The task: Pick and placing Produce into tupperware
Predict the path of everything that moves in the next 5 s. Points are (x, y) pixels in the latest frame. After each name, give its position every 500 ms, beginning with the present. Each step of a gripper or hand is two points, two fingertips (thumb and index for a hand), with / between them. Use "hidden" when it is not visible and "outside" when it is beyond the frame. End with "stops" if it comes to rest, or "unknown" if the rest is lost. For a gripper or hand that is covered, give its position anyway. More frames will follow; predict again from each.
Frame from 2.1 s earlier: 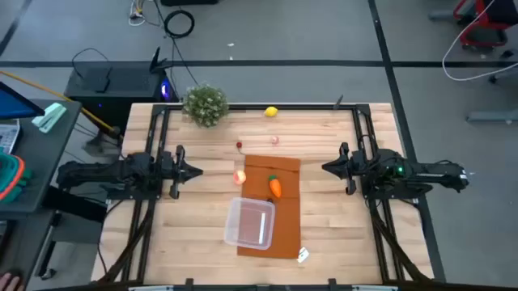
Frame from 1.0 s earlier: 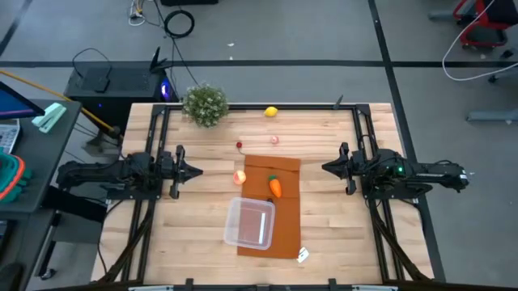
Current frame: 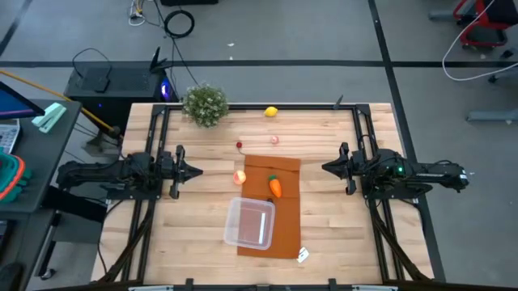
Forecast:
robot's left gripper: (203, 172)/(203, 174) (203, 172)/(203, 173) (203, 172)/(203, 173) (203, 172)/(203, 174) (203, 172)/(203, 174) (203, 172)/(203, 173) (197, 161)/(197, 162) (194, 140)/(195, 142) (215, 144)/(215, 144) (217, 140)/(218, 141) (224, 149)/(226, 153)
robot's right gripper: (322, 167)/(322, 167) (322, 167)/(322, 167) (322, 167)/(322, 167) (322, 167)/(322, 167) (322, 167)/(322, 167) (322, 167)/(322, 167) (322, 163)/(322, 163) (326, 156)/(326, 152) (309, 148)/(310, 144) (301, 143)/(303, 140) (294, 163)/(296, 159)

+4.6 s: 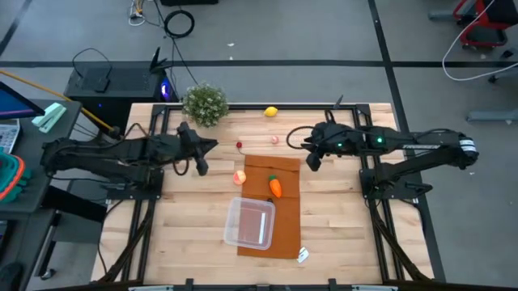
robot's left gripper: (218, 142)/(219, 144) (225, 149)/(227, 154) stops
robot's right gripper: (301, 145)/(303, 142) (294, 162)/(296, 156) (285, 139)/(290, 131) (274, 122)/(279, 115) (277, 127)/(283, 121) (274, 139)/(279, 132) (273, 139)/(277, 132) (273, 142)/(278, 135) (271, 142)/(276, 136) (272, 141)/(275, 137) (272, 137)/(274, 134)

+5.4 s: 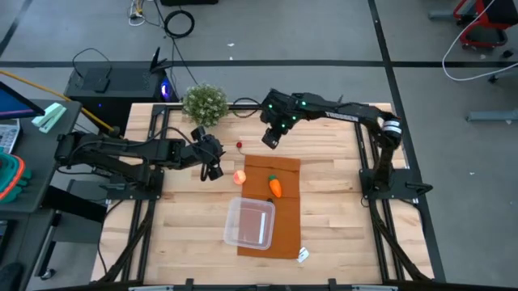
small pink toy fruit: hidden (261, 173) (269, 205) hidden hidden (272, 216) hidden hidden hidden hidden hidden
robot's right gripper: (265, 140)/(267, 136) (259, 177)/(260, 172) (267, 213)/(267, 207) (280, 226)/(280, 220) (281, 227)/(281, 221) (268, 225)/(267, 219) (264, 218)/(262, 212) (264, 214)/(262, 208) (264, 214)/(262, 209) (262, 218)/(260, 213) (261, 220)/(259, 215)

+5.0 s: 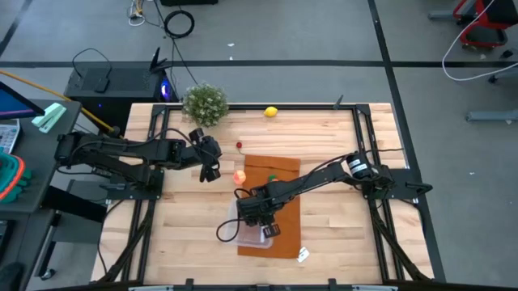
robot's right gripper: (261, 220)/(259, 215) (260, 221)/(258, 215) (256, 222)/(255, 217) (256, 222)/(255, 217) (256, 224)/(254, 216) (258, 222)/(256, 214) (257, 210)/(256, 202) (277, 199)/(277, 191) (293, 187)/(295, 179) (299, 162)/(302, 155) (301, 128)/(305, 123)

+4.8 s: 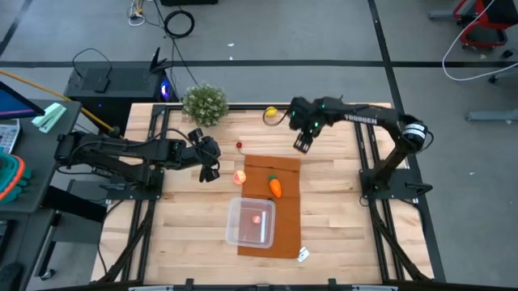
hand on the right: outside outside outside (302, 258)/(311, 236) (298, 255)/(308, 237) (289, 257)/(300, 242) (284, 261)/(294, 244) (282, 258)/(290, 240) (281, 258)/(283, 240) (284, 256)/(287, 237) (286, 256)/(289, 236)
robot's right gripper: (302, 141)/(305, 135) (294, 112)/(298, 107) (282, 99)/(285, 94) (282, 95)/(285, 90) (273, 100)/(275, 94) (275, 106)/(275, 100) (270, 112)/(270, 99) (266, 106)/(268, 93) (267, 111)/(268, 98) (268, 115)/(269, 104) (271, 116)/(272, 105)

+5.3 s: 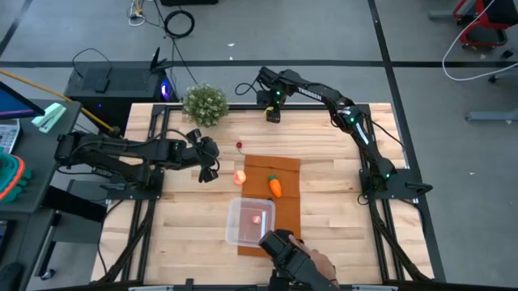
yellow lemon: (271, 112) (271, 112) (271, 112) hidden hidden hidden hidden (265, 132) (261, 162) (263, 183) (265, 202)
hand on the right: (287, 255)/(290, 236) (287, 255)/(290, 236) (288, 256)/(290, 237) (288, 257)/(290, 238) (287, 259)/(288, 239) (288, 264)/(291, 247) outside outside outside outside outside
robot's right gripper: (270, 117)/(271, 107) (268, 117)/(270, 107) (269, 120)/(270, 110) (268, 117)/(269, 111) (268, 117)/(269, 112) (270, 119)/(271, 113) (267, 119)/(268, 112) (265, 138)/(265, 131) (262, 168)/(261, 160) (264, 190)/(263, 182) (261, 212)/(259, 204)

